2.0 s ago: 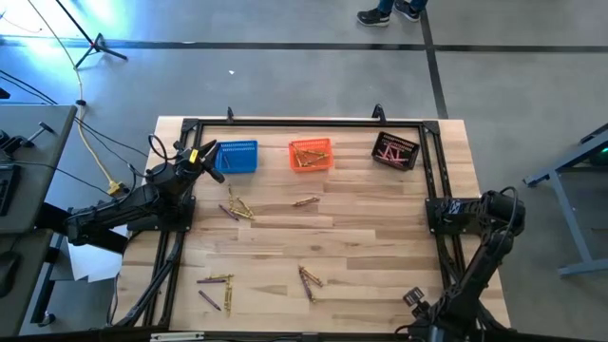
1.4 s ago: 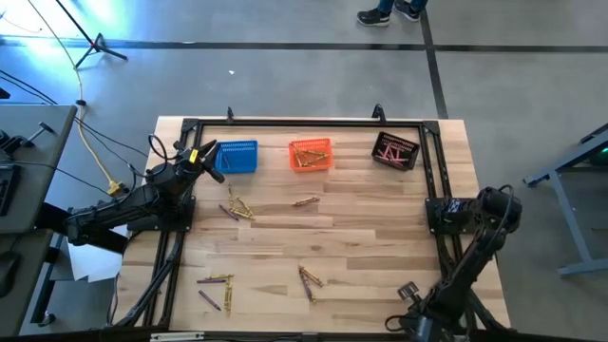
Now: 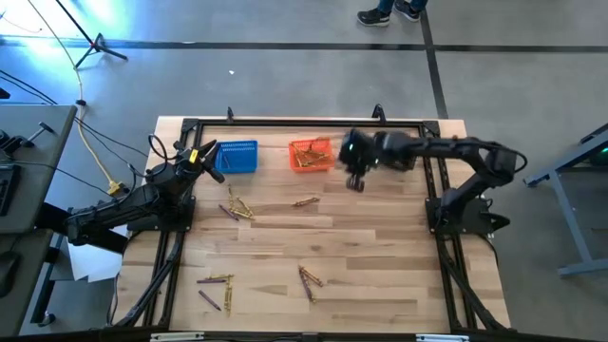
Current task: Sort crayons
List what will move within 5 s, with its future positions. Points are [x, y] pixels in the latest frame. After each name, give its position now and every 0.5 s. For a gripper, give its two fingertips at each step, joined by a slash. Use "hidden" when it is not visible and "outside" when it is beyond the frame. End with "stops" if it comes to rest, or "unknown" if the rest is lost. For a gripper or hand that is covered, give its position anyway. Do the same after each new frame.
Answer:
robot's left gripper: [218, 141]/[221, 143] [218, 141]/[221, 143] [218, 141]/[221, 143] [218, 141]/[221, 143] [218, 141]/[221, 143] [218, 140]/[221, 142] [205, 131]/[205, 133] [240, 145]/[241, 146] [223, 193]/[226, 195] [229, 192]/[233, 193] [227, 191]/[231, 192]
robot's right gripper: [346, 172]/[346, 171] [390, 152]/[390, 151] [399, 149]/[400, 148] [401, 157]/[403, 154] [375, 148]/[378, 146] [357, 161]/[360, 159] [353, 162]/[356, 160] [351, 167]/[355, 165] [362, 175]/[365, 172] [365, 176]/[368, 173] [367, 178]/[370, 175]

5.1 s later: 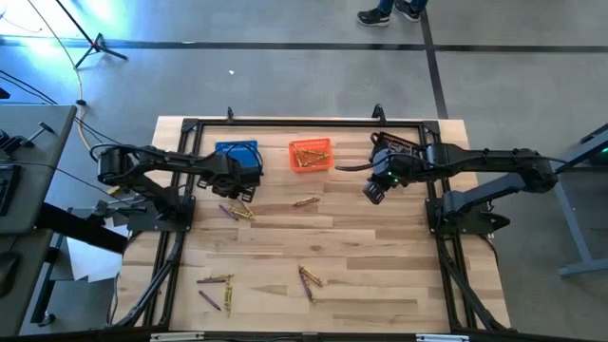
yellow crayon: [231, 196] [231, 196] [228, 192] [225, 189] hidden hidden hidden [334, 135] stops
robot's left gripper: [227, 191]/[231, 192] [228, 192]/[231, 193] [227, 195]/[229, 196] [230, 186]/[230, 186] [300, 132]/[300, 132] [306, 134]/[308, 136] [309, 143]/[311, 145] [319, 172]/[320, 173] [270, 227]/[270, 230] [256, 227]/[255, 230] [243, 207]/[241, 210]
robot's right gripper: [368, 179]/[371, 175] [373, 180]/[376, 177] [376, 181]/[379, 177] [376, 181]/[379, 177] [377, 182]/[380, 178] [378, 180]/[380, 176] [380, 170]/[383, 167] [380, 170]/[383, 167] [380, 171]/[383, 168] [379, 171]/[382, 168] [381, 165]/[385, 161]

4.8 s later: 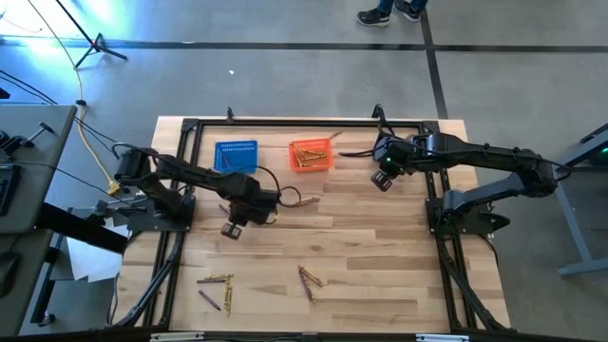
yellow crayon: hidden [244, 206] [244, 206] [244, 206] [244, 206] hidden hidden hidden hidden hidden [313, 158]
robot's left gripper: [245, 217]/[243, 220] [245, 201]/[244, 204] [244, 202]/[243, 205] [244, 202]/[243, 205] [241, 202]/[240, 205] [240, 204]/[238, 207] [240, 203]/[240, 204] [265, 189]/[265, 189] [312, 148]/[312, 149] [314, 152]/[314, 153] [308, 154]/[309, 158]

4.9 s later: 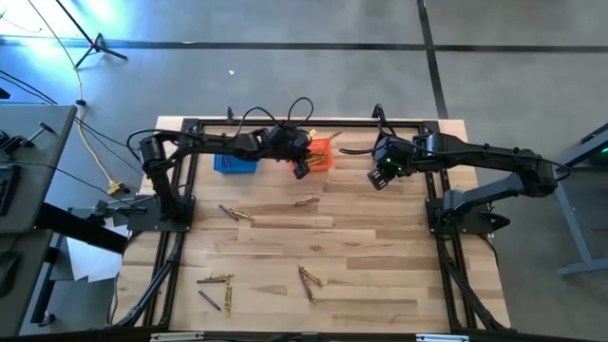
yellow crayon: [239, 212] [239, 212] [239, 212] hidden hidden hidden hidden hidden hidden [245, 197] [248, 190]
purple crayon: [229, 213] [229, 213] [229, 213] [229, 213] [229, 213] [229, 213] [229, 213] [220, 219] [204, 228] [194, 231] [193, 231]
robot's left gripper: [311, 152]/[313, 156] [255, 181]/[256, 186] [242, 210]/[241, 214] [253, 214]/[251, 218] [252, 216]/[251, 220] [252, 218]/[250, 222] [252, 218]/[250, 223] [251, 223]/[251, 223] [263, 222]/[263, 222] [316, 170]/[316, 170] [320, 148]/[320, 148]

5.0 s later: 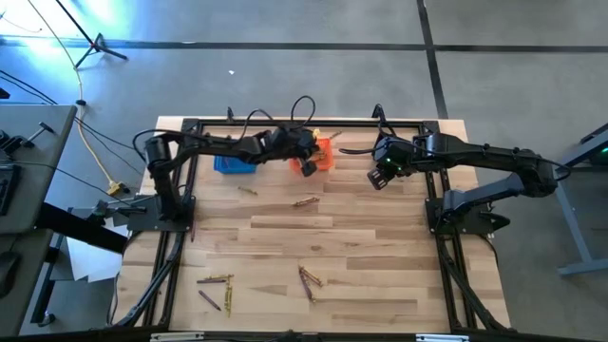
robot's left gripper: [320, 148]/[320, 148] [310, 147]/[311, 152] [271, 167]/[271, 172] [261, 172]/[260, 177] [256, 175]/[254, 180] [257, 177]/[255, 181] [257, 177]/[255, 181] [258, 179]/[256, 183] [261, 185]/[260, 186] [296, 158]/[296, 158] [314, 143]/[315, 146]

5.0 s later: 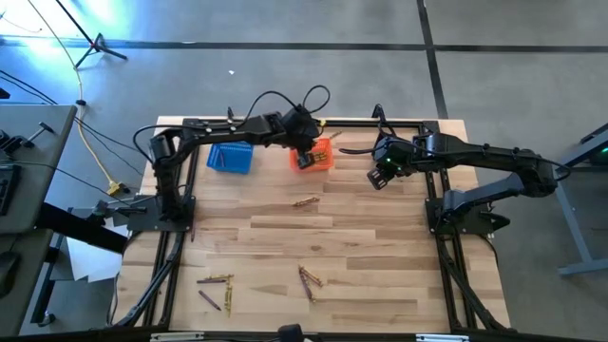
robot's left gripper: [314, 143]/[315, 146] [308, 164]/[308, 168] [300, 195]/[300, 199] [304, 200]/[304, 204] [304, 203]/[305, 207] [310, 209]/[310, 212] [311, 194]/[312, 197] [307, 176]/[308, 180] [306, 169]/[306, 173] [306, 173]/[306, 177] [305, 177]/[305, 177]

